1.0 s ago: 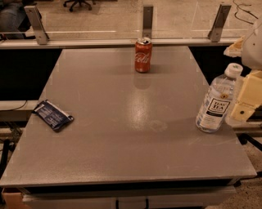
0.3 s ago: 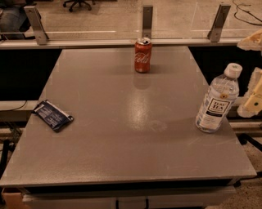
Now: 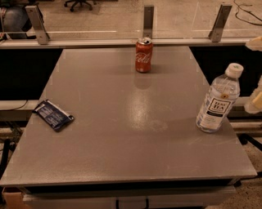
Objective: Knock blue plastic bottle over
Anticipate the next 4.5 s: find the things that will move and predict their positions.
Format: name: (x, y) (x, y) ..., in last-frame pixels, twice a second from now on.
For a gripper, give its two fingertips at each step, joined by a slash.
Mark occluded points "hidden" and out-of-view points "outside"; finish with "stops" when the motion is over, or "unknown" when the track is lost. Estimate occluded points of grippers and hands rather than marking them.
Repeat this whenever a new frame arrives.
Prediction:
clear plastic tea bottle with white cap: (218, 100) (218, 100) (218, 100) (216, 99) (209, 96) (185, 94) (165, 96) (167, 98) stops
robot gripper with yellow fingers: (247, 44)/(246, 109) (247, 55)/(246, 114) (235, 68)/(235, 122) (217, 75)/(218, 127) (197, 76)/(198, 127) (176, 70)/(175, 118) (163, 68)/(160, 114) (169, 65)/(167, 111) (190, 56)/(187, 104) (235, 35)/(225, 88)

